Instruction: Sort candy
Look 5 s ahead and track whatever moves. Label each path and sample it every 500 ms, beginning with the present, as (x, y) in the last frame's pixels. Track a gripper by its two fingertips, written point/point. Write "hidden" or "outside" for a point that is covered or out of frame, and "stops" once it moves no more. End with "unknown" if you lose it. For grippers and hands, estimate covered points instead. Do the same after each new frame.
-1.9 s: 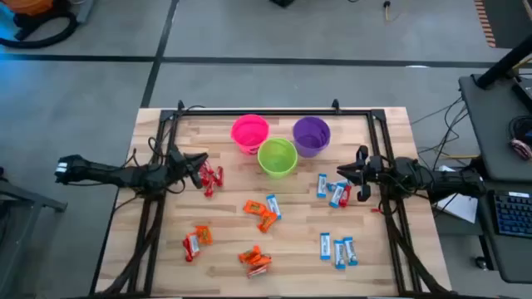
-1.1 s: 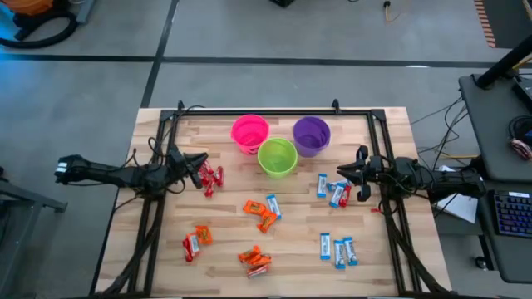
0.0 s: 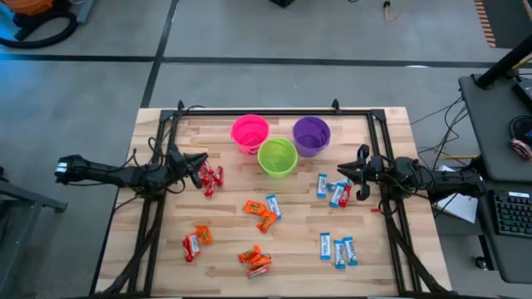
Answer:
red wrapped candy: (209, 188) (209, 188) (209, 188) (209, 188) (209, 188) hidden hidden hidden (230, 174) (240, 141) (248, 124)
robot's left gripper: (207, 154)/(208, 155) (207, 154)/(208, 155) (203, 150)/(202, 150) (197, 175)/(198, 175) (207, 185)/(209, 186) (204, 187)/(213, 191) (208, 188)/(215, 192) (212, 189)/(213, 190) (236, 179)/(237, 180) (239, 127)/(240, 127) (249, 128)/(250, 129)
robot's right gripper: (335, 170)/(335, 168) (339, 147)/(340, 146) (333, 134)/(335, 133) (329, 138)/(331, 136) (328, 137)/(330, 136) (326, 142)/(328, 140) stops

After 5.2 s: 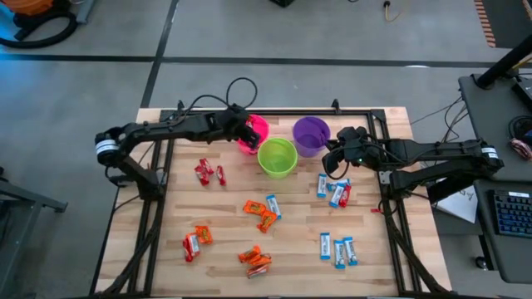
red wrapped candy: (251, 126) (254, 140) stops
blue and white candy bar: (322, 185) (322, 185) (322, 185) (322, 185) hidden hidden (319, 161) (320, 135) (313, 128) hidden (312, 145)
robot's left gripper: (249, 129)/(251, 130) (249, 126)/(256, 131) (240, 105)/(246, 111) (223, 99)/(229, 104) (221, 99)/(227, 104) (220, 102)/(226, 107) (219, 107)/(225, 112) (218, 119)/(224, 123) (227, 161)/(229, 168) (233, 193)/(233, 200) (239, 195)/(238, 208)
robot's right gripper: (325, 144)/(326, 142) (322, 150)/(323, 150) (322, 176)/(329, 174) (318, 187)/(326, 185) (316, 193)/(322, 190) (317, 190)/(320, 189) (318, 165)/(320, 165) (318, 137)/(321, 136) (312, 132)/(315, 131) (308, 133)/(314, 130) (309, 126)/(316, 122)

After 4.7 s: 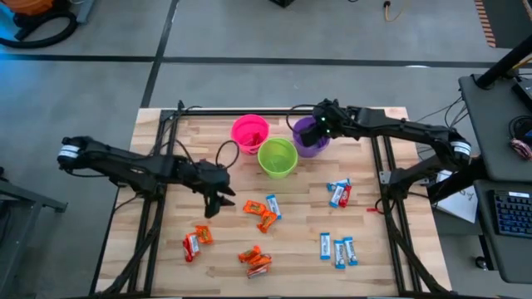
orange wrapped candy: (254, 208) (254, 208) (255, 208) (255, 209) (249, 197) (259, 146) (274, 153) (271, 159) (273, 162) stops
robot's left gripper: (234, 197)/(234, 205) (245, 197)/(244, 212) (249, 203)/(248, 214) (248, 209)/(248, 210) (241, 196)/(241, 196) (252, 149)/(252, 149) (266, 155)/(266, 155) (268, 154)/(269, 156) (265, 147)/(268, 153) (247, 147)/(249, 151) (234, 132)/(237, 136)
robot's right gripper: (308, 129)/(314, 126) (310, 126)/(316, 122) (312, 128)/(318, 124) (312, 128)/(318, 124) (308, 125)/(314, 121) (303, 113)/(309, 109) (310, 117)/(316, 112) (312, 119)/(318, 115) (317, 128)/(323, 124) (333, 150)/(340, 147) (333, 182)/(341, 180)

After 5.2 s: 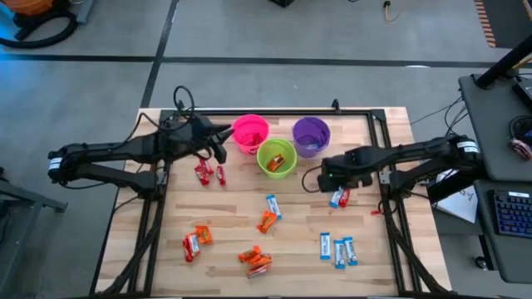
blue and white candy bar: (337, 196) (334, 195) (334, 194) (321, 180) (294, 144) (268, 116) (258, 113) (259, 109) (273, 90) (297, 91) (311, 114)
robot's left gripper: (231, 126)/(233, 130) (230, 127)/(233, 130) (230, 127)/(232, 130) (230, 127)/(232, 130) (221, 142)/(224, 144) (214, 132)/(217, 134) (217, 138)/(219, 141) (214, 143)/(216, 145) (214, 146)/(217, 148) (215, 149)/(218, 151) (214, 151)/(217, 153)
robot's right gripper: (332, 190)/(340, 189) (334, 191)/(340, 191) (335, 191)/(335, 191) (322, 182)/(322, 182) (298, 134)/(298, 134) (266, 110)/(266, 110) (261, 106)/(261, 106) (257, 111)/(258, 111) (273, 82)/(273, 82) (297, 88)/(297, 88) (313, 116)/(313, 116)

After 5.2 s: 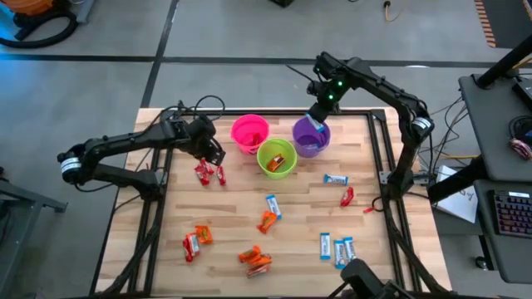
blue and white candy bar: (314, 122) (309, 135) stops
red wrapped candy: (220, 175) (220, 175) (220, 175) (220, 175) (221, 174) (222, 166) (230, 147) (244, 121) (249, 126) (252, 132) (251, 135)
robot's left gripper: (213, 157)/(216, 158) (212, 167)/(220, 168) (214, 170)/(224, 173) (219, 170)/(227, 173) (216, 169)/(222, 173) (221, 171)/(221, 172) (227, 151)/(228, 152) (245, 110)/(246, 111) (248, 117)/(249, 118) (246, 117)/(249, 121) (237, 118)/(240, 122)
robot's right gripper: (313, 118)/(313, 118) (315, 117)/(317, 114) (313, 118)/(317, 114) (306, 121)/(310, 116) (300, 128)/(304, 123) (301, 126)/(305, 121) (301, 119)/(305, 115) (298, 119)/(303, 114) (301, 117)/(306, 113) (303, 119)/(308, 115) (315, 131)/(321, 128)

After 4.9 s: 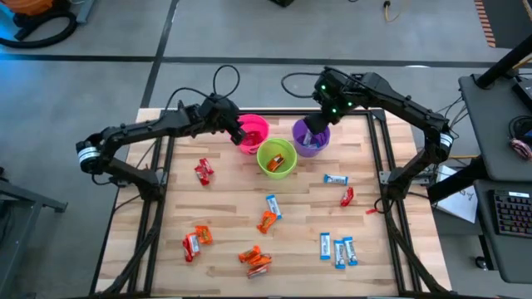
orange wrapped candy: (267, 221) (267, 221) (267, 221) (267, 221) (267, 221) (267, 221) (266, 219) (265, 217) (268, 196) (277, 157) (273, 152)
robot's left gripper: (238, 119)/(242, 123) (236, 131)/(238, 136) (233, 185)/(233, 190) (248, 203)/(250, 208) (257, 215)/(261, 225) (260, 216)/(265, 225) (260, 218)/(263, 223) (259, 222)/(259, 222) (264, 195)/(264, 195) (272, 160)/(272, 160) (268, 155)/(268, 155)
robot's right gripper: (313, 128)/(319, 125) (314, 150)/(320, 145) (311, 170)/(315, 163) (311, 166)/(313, 158) (320, 173)/(323, 166) stops

